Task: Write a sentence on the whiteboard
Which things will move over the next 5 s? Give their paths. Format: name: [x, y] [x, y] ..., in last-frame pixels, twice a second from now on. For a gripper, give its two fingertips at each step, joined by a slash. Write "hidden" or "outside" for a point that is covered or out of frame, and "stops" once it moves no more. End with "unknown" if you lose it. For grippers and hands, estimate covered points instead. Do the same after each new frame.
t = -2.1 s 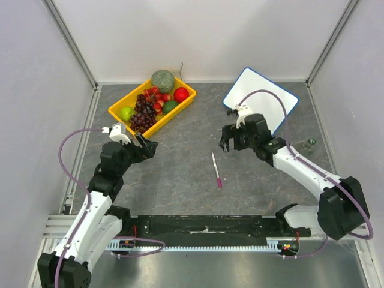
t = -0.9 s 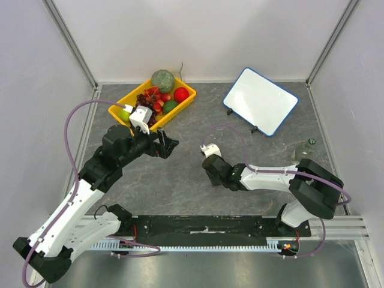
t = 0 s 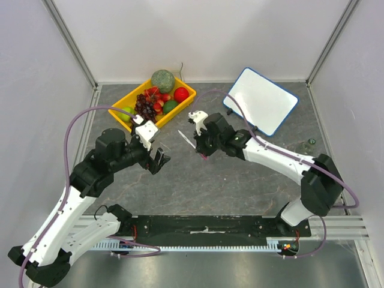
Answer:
white marker with magenta cap: [193, 145] [188, 156] [188, 160] [188, 162] [188, 162] [187, 163] [189, 163] [195, 152] [198, 140] [197, 142] [196, 146]
robot's left gripper: [155, 141]/[169, 156] [171, 141]/[179, 162] [186, 146]/[187, 167] [186, 155]/[186, 168] [186, 161]/[186, 164] [185, 162]/[185, 164] [187, 165]/[188, 167] [199, 156]/[200, 157] [203, 144]/[204, 145] [202, 145]/[202, 145] [201, 149]/[201, 150]
robot's right gripper: [198, 149]/[198, 149] [195, 161]/[195, 161] [194, 164]/[194, 164] [194, 164]/[194, 164] [193, 165]/[193, 165] [192, 149]/[196, 145] [206, 128]/[218, 124] [218, 136]/[226, 126] [202, 143]/[204, 133] [194, 139]/[194, 137] [194, 136]/[194, 132]

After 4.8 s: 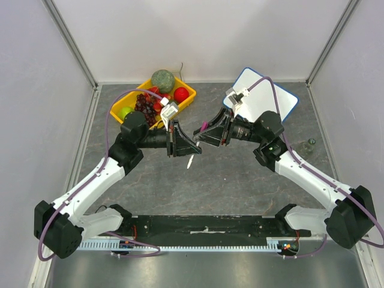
white marker with magenta cap: [196, 145] [196, 146] [196, 146] [204, 142] [208, 139] [209, 136] [207, 136] [205, 139] [210, 140] [212, 140] [213, 141]
robot's left gripper: [201, 149]/[201, 150] [201, 150]/[201, 151] [200, 150]/[200, 151] [195, 152]/[196, 160] [195, 151]/[198, 160] [199, 154]/[199, 154] [191, 151]/[191, 151] [192, 155]/[192, 155] [196, 159]/[196, 159] stops
robot's right gripper: [194, 136]/[194, 132] [194, 136]/[194, 135] [194, 140]/[194, 138] [200, 135]/[200, 135] [207, 134]/[207, 134] [207, 132]/[207, 132] [212, 132]/[222, 120] [220, 137]/[227, 123] [213, 151]/[210, 136] [203, 150]/[201, 143] [202, 151]/[201, 143]

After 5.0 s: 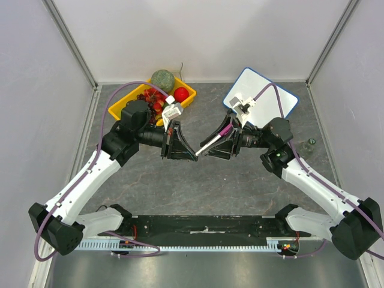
white marker with magenta cap: [214, 141] [213, 142] [213, 143] [225, 139] [237, 136] [250, 132] [253, 140] stops
robot's left gripper: [198, 158]/[198, 158] [197, 160]/[197, 160] [197, 161]/[197, 161] [197, 161]/[197, 162] [193, 146]/[198, 155] [200, 131]/[211, 136] [231, 126]/[243, 131] [247, 129]/[257, 135] [250, 126]/[256, 129] [255, 128]/[255, 128] [257, 129]/[257, 129]
robot's right gripper: [202, 151]/[201, 143] [203, 149]/[202, 144] [203, 150]/[202, 146] [203, 150]/[203, 149] [220, 131]/[221, 131] [242, 132]/[243, 132] [246, 142]/[247, 141] stops

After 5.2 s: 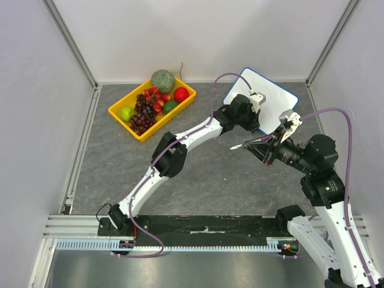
robot's left gripper: [259, 126]/[259, 126] [258, 121]/[262, 123] [256, 125]/[259, 128] [256, 125]/[257, 125] [249, 129]/[253, 130] [252, 131]/[259, 132] [252, 129]/[257, 130] [255, 129]/[256, 130] [255, 131]/[255, 131] [254, 133]/[260, 135] [255, 124]/[264, 126]

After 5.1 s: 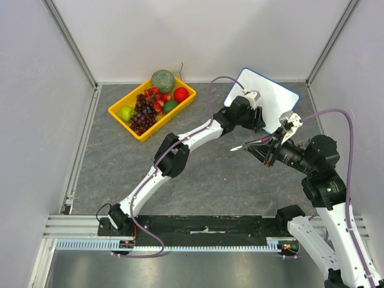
white marker with magenta cap: [252, 143] [252, 143] [252, 143] [253, 144] [254, 147] [257, 151] [258, 153] [258, 153] [254, 155] [250, 160] [249, 162]
blue-framed whiteboard: [262, 101] [262, 101] [261, 101] [255, 112] [242, 133] [233, 153] [237, 156] stops
robot's left gripper: [256, 123]/[264, 126] [256, 130]/[262, 131] [257, 131]/[260, 131] [249, 139]/[252, 140] [237, 166]/[240, 168] [232, 187]/[234, 188] [246, 188]/[252, 192] [234, 195]/[241, 201] [217, 193]/[227, 201] [191, 183]/[202, 186] [194, 182]/[204, 184]
robot's right gripper: [244, 145]/[245, 144] [244, 145]/[245, 144] [244, 145]/[245, 144] [245, 145]/[245, 144] [246, 147]/[247, 146] [249, 151]/[250, 150] [250, 154]/[250, 153] [250, 153]/[251, 152] [247, 153]/[248, 152] [243, 162]/[244, 161] [243, 162]/[244, 162]

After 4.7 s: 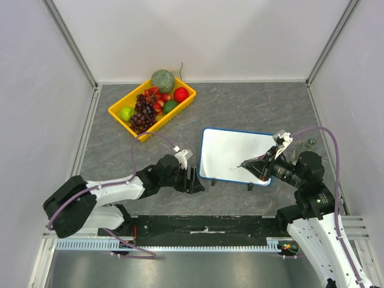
blue-framed whiteboard: [238, 157] [238, 157] [238, 157] [238, 157] [232, 160] [230, 163] [234, 167] stops
robot's left gripper: [193, 186]/[204, 188] [191, 176]/[200, 177] [202, 159]/[207, 161] [208, 159]/[209, 160] [204, 170]/[204, 170] [203, 174]/[203, 174] [207, 183]/[207, 183] [201, 178]/[205, 182] [183, 164]/[193, 172] [170, 165]/[185, 168] [173, 168]/[188, 170]

